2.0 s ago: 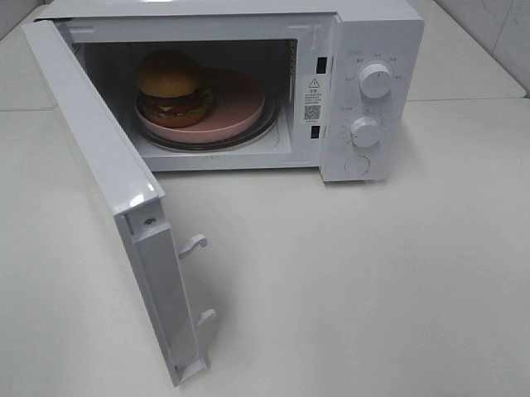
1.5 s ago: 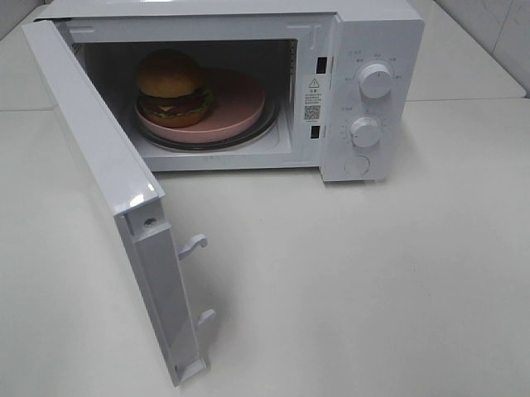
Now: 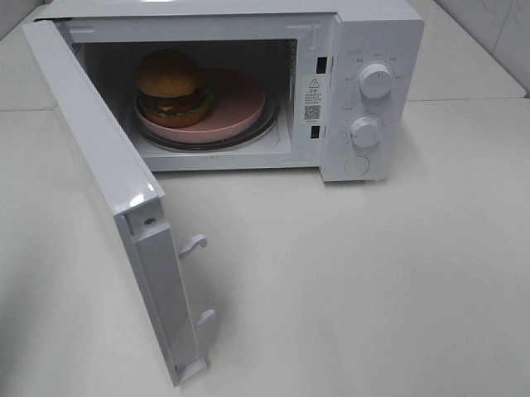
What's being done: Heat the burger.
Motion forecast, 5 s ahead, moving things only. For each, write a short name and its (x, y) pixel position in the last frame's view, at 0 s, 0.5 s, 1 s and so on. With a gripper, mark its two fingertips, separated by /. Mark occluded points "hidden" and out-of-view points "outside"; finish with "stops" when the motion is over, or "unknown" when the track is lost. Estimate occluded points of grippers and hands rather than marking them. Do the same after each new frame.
white microwave door: (108, 190) (108, 190) (108, 190) (108, 190) (114, 188) (124, 185) (144, 175) (169, 155) (185, 134) (193, 120) (194, 112)
left gripper: outside outside outside outside outside (74, 124)/(76, 132) (77, 120)/(79, 129) (110, 101)/(113, 110) (160, 89)/(162, 97) (203, 82)/(206, 90) (239, 78)/(240, 87)

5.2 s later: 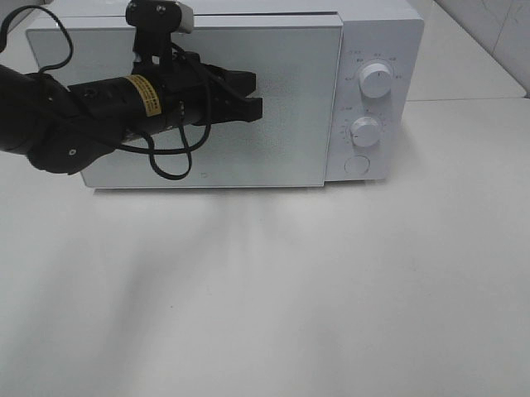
left gripper: (253, 77)/(254, 85) (286, 80)/(287, 88) (291, 65)/(293, 73) (338, 73)/(348, 84) (274, 127)/(286, 139) (126, 127)/(138, 137) outside outside outside outside outside

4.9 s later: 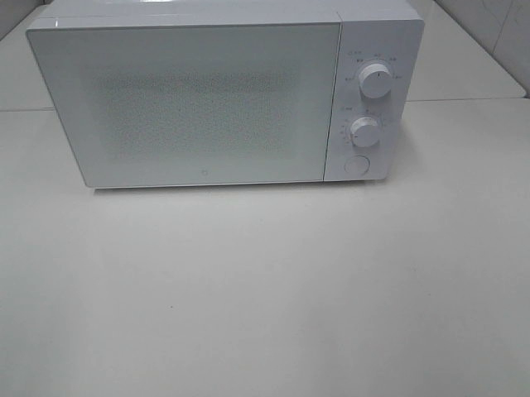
right gripper: outside outside outside outside outside outside outside (496, 97)/(520, 102) (450, 114)/(495, 121) (409, 134)/(458, 141) (366, 135)/(414, 138)

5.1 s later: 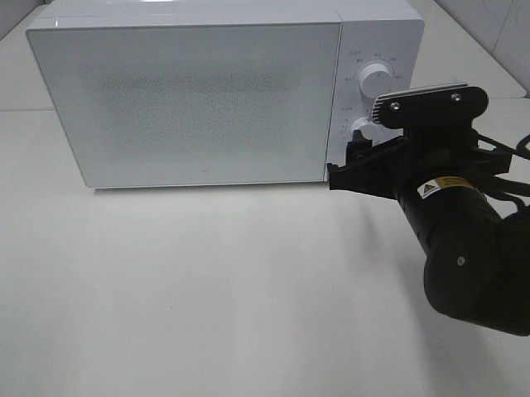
right gripper: (357, 135)/(405, 137) (341, 129)/(389, 131) (340, 127)/(388, 128) (340, 123)/(387, 125) (332, 136)/(381, 135) (335, 135)/(378, 134) (348, 131)/(378, 132) (355, 127)/(374, 136) (361, 123)/(369, 141) (364, 120)/(363, 145) (355, 119)/(360, 147)

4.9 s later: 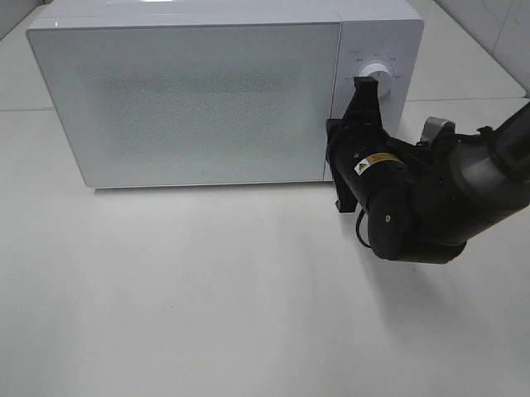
right gripper: (360, 119)/(362, 145) (333, 117)/(354, 156) (326, 107)/(328, 155) (330, 122)/(337, 158) (331, 131)/(346, 122) (326, 158)/(350, 134) (330, 201)/(354, 173) (369, 220)/(393, 182) (409, 232)/(443, 189) outside outside

